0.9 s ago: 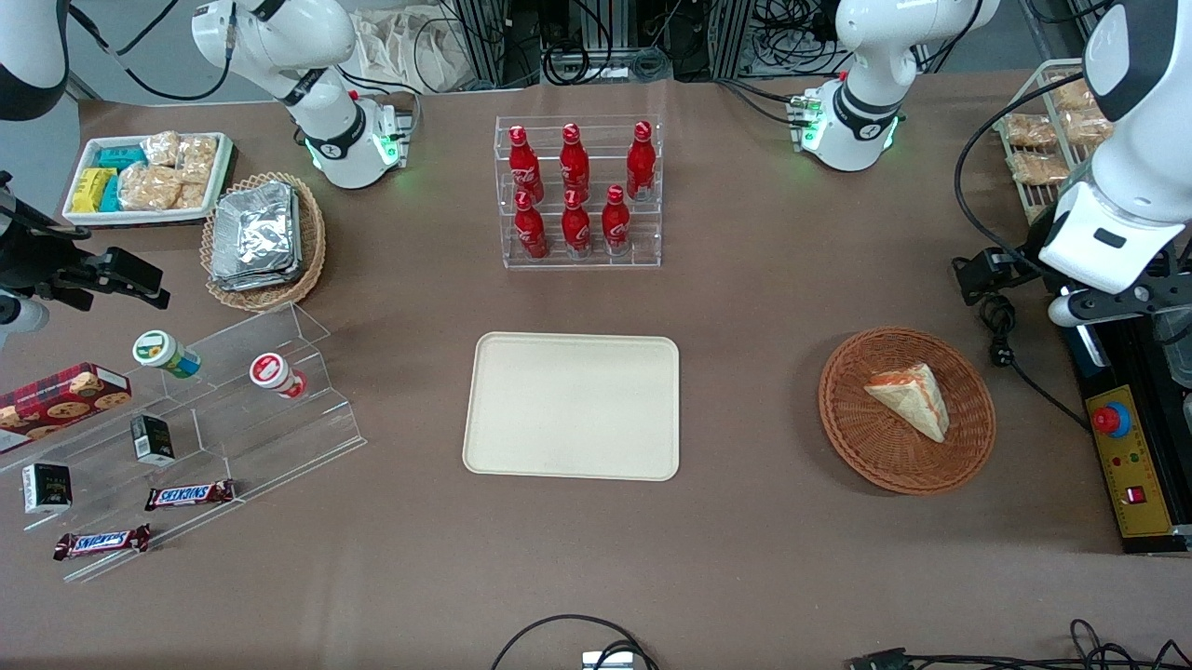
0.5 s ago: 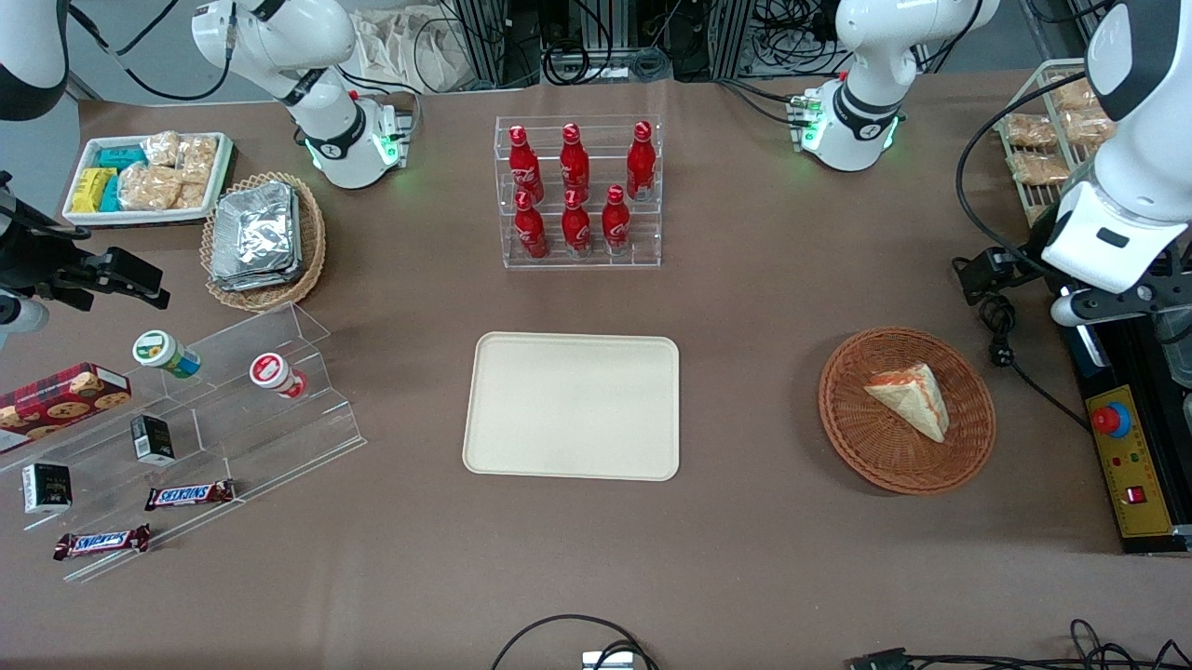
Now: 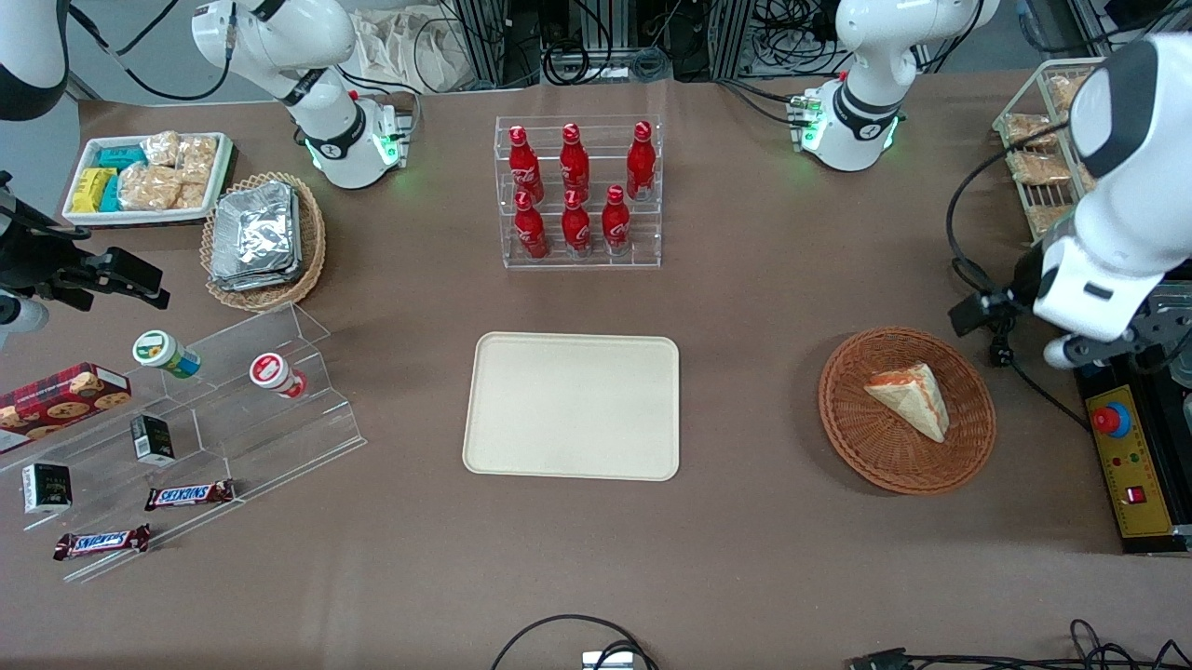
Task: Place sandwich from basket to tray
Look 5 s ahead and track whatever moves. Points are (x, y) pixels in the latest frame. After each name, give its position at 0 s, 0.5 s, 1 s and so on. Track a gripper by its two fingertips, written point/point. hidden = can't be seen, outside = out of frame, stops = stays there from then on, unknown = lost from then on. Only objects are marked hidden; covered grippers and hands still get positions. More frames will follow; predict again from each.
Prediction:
triangular sandwich: (913, 398) (913, 398) (913, 398) (913, 398) (913, 399) (918, 402) (938, 378) (848, 344) (767, 370) (686, 398) (654, 410)
gripper: (959, 331)/(1022, 311) (919, 388)/(958, 353) (901, 384)/(932, 350) (901, 387)/(930, 354) (898, 391)/(918, 365) (912, 387)/(917, 380) (937, 355)/(945, 351) (856, 307)/(866, 306) (712, 315)/(721, 315) (651, 355)/(659, 354) (652, 379)/(660, 379)

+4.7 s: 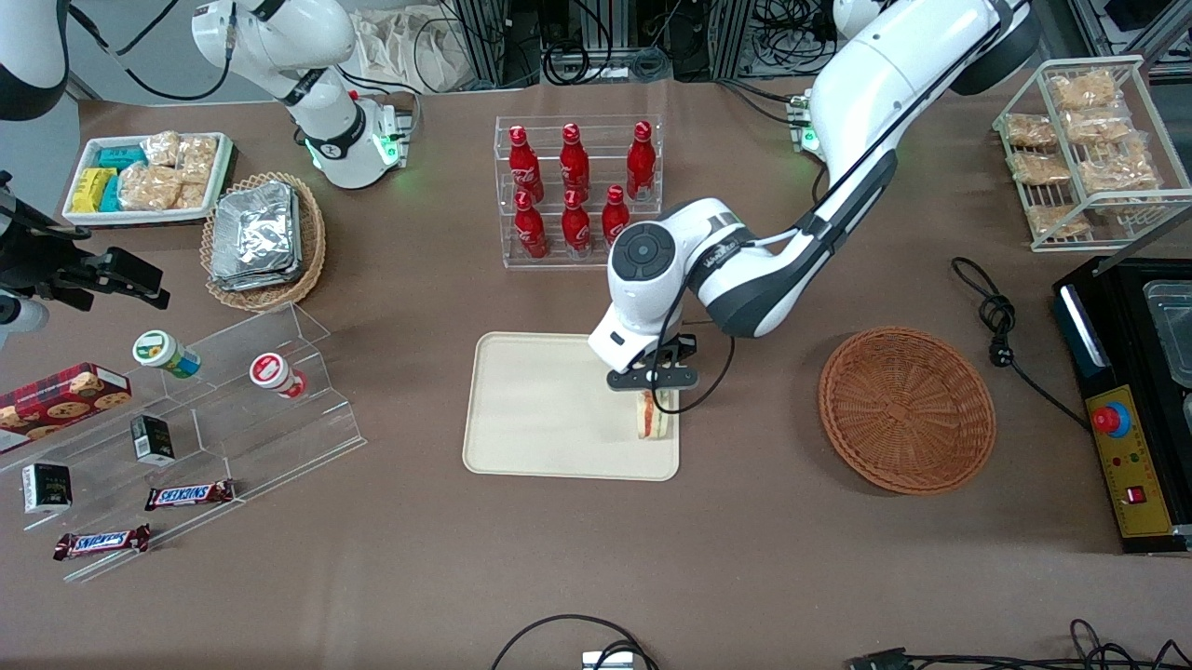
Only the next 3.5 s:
gripper: (650, 366)/(658, 366) (655, 384)/(663, 384) (645, 386)/(672, 383) (630, 392)/(681, 385) (726, 400)/(789, 394) (885, 370)/(958, 362) (969, 331)/(1041, 322) (975, 315)/(1048, 305)

